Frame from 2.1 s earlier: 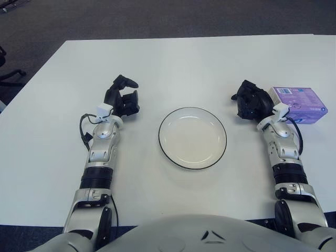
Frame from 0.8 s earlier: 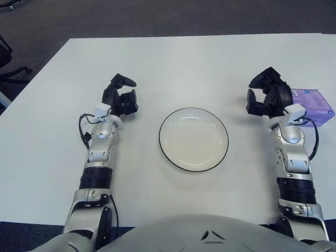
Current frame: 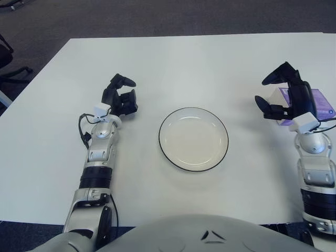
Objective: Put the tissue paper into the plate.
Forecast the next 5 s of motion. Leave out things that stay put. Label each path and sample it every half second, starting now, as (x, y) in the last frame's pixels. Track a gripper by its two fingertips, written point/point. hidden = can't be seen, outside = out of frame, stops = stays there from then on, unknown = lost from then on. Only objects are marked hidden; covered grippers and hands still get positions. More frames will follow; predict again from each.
purple tissue pack: (302, 107) (301, 107) (301, 107) (301, 107) (300, 107) (300, 106) (298, 106) (296, 106) stops
left gripper: (133, 89)/(136, 85) (133, 90)/(136, 86) (133, 90)/(135, 86) (132, 91)/(135, 86) (132, 91)/(135, 87) (132, 91)/(135, 87) (131, 92)/(133, 88) (128, 93)/(131, 89) (125, 93)/(129, 90) (124, 93)/(127, 90) (123, 93)/(126, 90)
right gripper: (256, 96)/(262, 83) (264, 104)/(267, 76) (266, 107)/(268, 74) (267, 108)/(268, 72) (269, 110)/(269, 71) (268, 109)/(269, 70) (266, 107)/(268, 69) (264, 103)/(268, 63) (261, 97)/(269, 54) (264, 94)/(275, 52) (271, 95)/(284, 53)

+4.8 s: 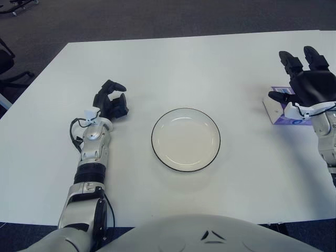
purple tissue pack: (295, 106) (293, 106) (291, 105) (291, 105) (290, 105) (287, 103) (286, 102) (286, 101) (288, 102) (285, 103) (275, 102)
right gripper: (268, 94)/(280, 51) (275, 97)/(289, 56) (279, 100)/(293, 60) (279, 103)/(290, 66) (277, 103)/(285, 70) (274, 101)/(279, 71) (272, 100)/(275, 73) (274, 98)/(275, 73) (282, 94)/(282, 70) (282, 91)/(280, 69) (270, 91)/(269, 70)

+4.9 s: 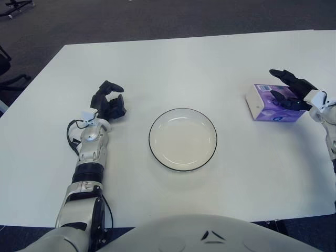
purple tissue pack: (276, 103) (273, 101) (269, 98) (267, 97) (267, 97) (266, 97) (266, 97) (266, 97) (266, 96) (267, 94) (270, 94)
right gripper: (270, 91)/(269, 71) (266, 89)/(266, 69) (262, 88)/(262, 67) (260, 87)/(259, 66) (261, 88)/(258, 64) (263, 92)/(256, 66) (263, 98)/(253, 74) (261, 102)/(250, 79) (258, 101)/(248, 78) (255, 103)/(249, 77) (255, 103)/(252, 77)

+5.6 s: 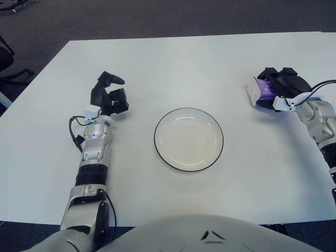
purple tissue pack: (275, 93) (276, 92) (276, 92) (268, 91) (250, 71) (235, 60) (209, 66) (195, 82) (192, 93) (192, 108) (194, 117)
right gripper: (256, 102)/(258, 79) (259, 103)/(259, 79) (260, 104)/(259, 80) (254, 104)/(251, 77) (235, 89)/(234, 55) (222, 80)/(220, 43) (203, 87)/(193, 51) (196, 103)/(178, 71) (196, 113)/(174, 83) (200, 128)/(173, 103) (204, 136)/(175, 112)

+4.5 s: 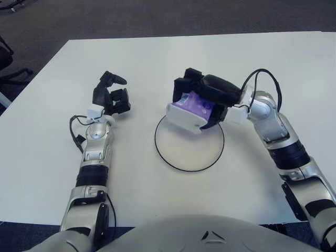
purple tissue pack: (192, 108) (194, 117) (194, 121) (190, 124) (186, 128) (187, 133) stops
right gripper: (200, 128)/(173, 103) (204, 136)/(175, 112) (204, 141)/(175, 114) (203, 143)/(168, 111) (202, 144)/(163, 106) (206, 139)/(166, 98) (217, 126)/(178, 79) (226, 110)/(192, 59) (226, 101)/(201, 50) (224, 74)/(222, 29) (238, 64)/(239, 40)

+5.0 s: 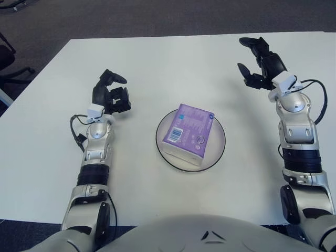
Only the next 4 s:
left gripper: (125, 87)/(127, 82) (128, 88)/(129, 82) (130, 91)/(131, 85) (132, 92)/(133, 87) stops
right gripper: (238, 64)/(239, 40) (248, 65)/(243, 57) (250, 73)/(245, 72) (250, 78)/(248, 78) (242, 85)/(240, 84) (235, 91)/(233, 90) (235, 94)/(233, 92) (237, 94)/(234, 93) (242, 91)/(235, 93)

